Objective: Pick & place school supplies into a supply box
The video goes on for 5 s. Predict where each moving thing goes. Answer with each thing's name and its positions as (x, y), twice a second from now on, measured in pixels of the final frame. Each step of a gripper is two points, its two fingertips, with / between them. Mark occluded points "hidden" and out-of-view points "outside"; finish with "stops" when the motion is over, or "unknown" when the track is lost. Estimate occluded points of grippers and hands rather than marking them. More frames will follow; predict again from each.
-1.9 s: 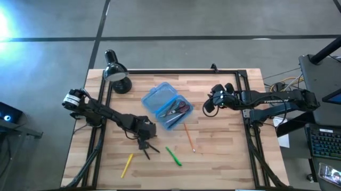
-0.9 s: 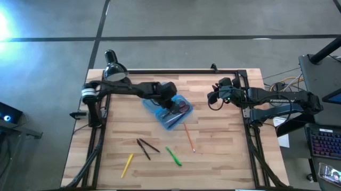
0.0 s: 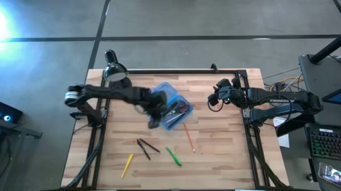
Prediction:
orange pencil: (189, 137) (189, 137) (189, 137) (189, 137) (189, 137) (189, 137) (185, 140) (179, 143) stops
robot's left gripper: (161, 117)/(161, 120) (150, 138)/(149, 142) (143, 134)/(142, 137) (135, 130)/(135, 134) (135, 129)/(134, 133) (135, 129)/(134, 133) (135, 129)/(134, 133) (136, 127)/(137, 130) (144, 120)/(146, 121) (145, 119)/(147, 119) (145, 119)/(147, 119)
robot's right gripper: (214, 87)/(216, 85) (212, 90)/(214, 89) (200, 116)/(203, 113) (186, 134)/(190, 132) (186, 139)/(190, 138) (188, 142)/(192, 141) (179, 152)/(182, 151) (182, 132)/(184, 131) (190, 133)/(188, 130) (181, 137)/(176, 132) (181, 139)/(176, 135)

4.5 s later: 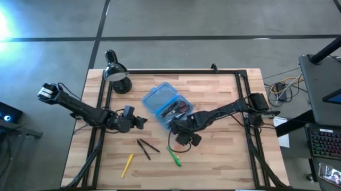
orange pencil: (179, 143) (179, 143) (179, 143) (176, 139) (173, 135) hidden (177, 127) (177, 128) (177, 129) (175, 137) (173, 144)
robot's left gripper: (145, 119)/(147, 119) (145, 119)/(147, 119) (145, 118)/(147, 118) (145, 118)/(147, 118) (146, 116)/(148, 117) (146, 114)/(148, 115) (146, 114)/(148, 115) (148, 115)/(150, 116) (155, 119)/(157, 121) (156, 120)/(158, 123) (155, 125)/(156, 128)
robot's right gripper: (181, 137)/(176, 132) (181, 139)/(176, 135) (180, 140)/(176, 136) (183, 139)/(180, 135) (185, 136)/(185, 135) (183, 136)/(183, 135) (187, 133)/(187, 128) (188, 132)/(188, 128) (178, 132)/(179, 129) (173, 136)/(174, 134) (175, 136)/(176, 134)

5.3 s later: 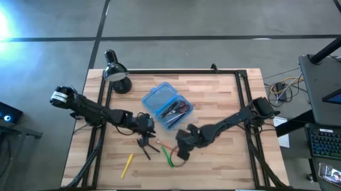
robot's left gripper: (156, 133)/(156, 136) (158, 141)/(157, 143) (159, 141)/(158, 144) (156, 140)/(155, 143) (157, 139)/(156, 142) (158, 139)/(157, 141) (158, 139)/(157, 142) (158, 138)/(157, 141) (158, 137)/(158, 139) (163, 135)/(162, 138) (164, 137)/(162, 139)
robot's right gripper: (180, 145)/(181, 143) (183, 152)/(184, 149) (185, 154)/(186, 154) (185, 156)/(186, 156) (185, 154)/(185, 155) (184, 155)/(184, 155) (184, 151)/(184, 151) stops

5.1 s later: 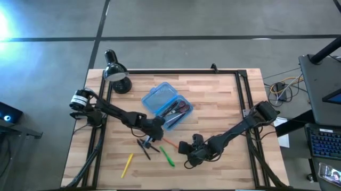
orange pencil: (173, 145) (173, 145) (173, 144) (173, 144) (173, 143) (171, 140) (171, 123) (173, 113) (177, 117) stops
robot's left gripper: (163, 137)/(162, 139) (163, 136)/(162, 139) (163, 136)/(162, 139) (164, 136)/(162, 139) (165, 136)/(164, 137) (163, 135)/(163, 135) (163, 119)/(163, 120) (167, 116)/(167, 116) (164, 115)/(165, 117) (149, 130)/(149, 133) (132, 150)/(133, 153)
robot's right gripper: (184, 151)/(184, 151) (185, 151)/(185, 152) (186, 152)/(186, 152) (186, 151)/(186, 151) (186, 151)/(186, 151) (192, 146)/(192, 147) (209, 131)/(209, 131) (208, 132)/(208, 132) (209, 132)/(209, 132) (205, 136)/(206, 136) (200, 136)/(203, 134)

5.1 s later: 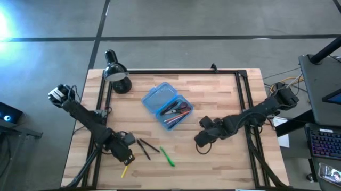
yellow pen: (127, 166) (126, 165) (127, 161) (144, 151) (166, 139) (172, 137) (173, 137) (173, 137) (168, 136) (169, 127) (170, 118)
black pen: (150, 145) (150, 145) (150, 145) (149, 148) (147, 151) stops
robot's left gripper: (130, 152)/(132, 155) (130, 159)/(132, 162) (131, 157)/(131, 158) (141, 133)/(141, 133) (156, 119)/(156, 119) (166, 131)/(167, 133) (173, 136)/(176, 139) (171, 135)/(174, 137) (169, 137)/(169, 137) (175, 112)/(176, 113) (171, 108)/(172, 109)
robot's right gripper: (199, 135)/(203, 132) (197, 134)/(204, 129) (198, 134)/(204, 129) (198, 125)/(204, 122) (201, 128)/(207, 125) (202, 132)/(208, 128) (206, 133)/(211, 129) stops

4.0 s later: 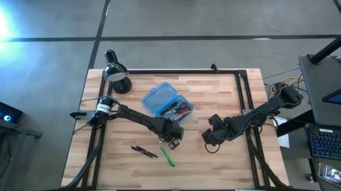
yellow pen: (168, 136) (169, 127) (170, 118) (171, 110) stops
black pen: (142, 152) (142, 152) (142, 152) (142, 152) (142, 152) (142, 152) (142, 151) (144, 149) (145, 151) (145, 157) (143, 162)
black pen: (147, 152) (147, 152) (147, 152) (147, 152) (147, 152) (147, 152) (147, 152) (148, 147) (149, 144) stops
robot's left gripper: (169, 137)/(169, 137) (175, 112)/(176, 113) (171, 108)/(172, 109) (158, 119)/(159, 123) (137, 149)/(137, 152) (134, 146)/(133, 150) (135, 148)/(134, 151) (136, 148)/(136, 149) (137, 150)/(137, 150) (141, 142)/(141, 142) (142, 154)/(141, 157)
robot's right gripper: (208, 132)/(213, 128) (206, 131)/(212, 127) (206, 131)/(212, 127) (205, 132)/(210, 127) (200, 135)/(205, 130) (196, 137)/(200, 132) (195, 135)/(199, 130) (195, 134)/(199, 129) (195, 134)/(199, 129) (194, 129)/(199, 125) (197, 131)/(202, 126)

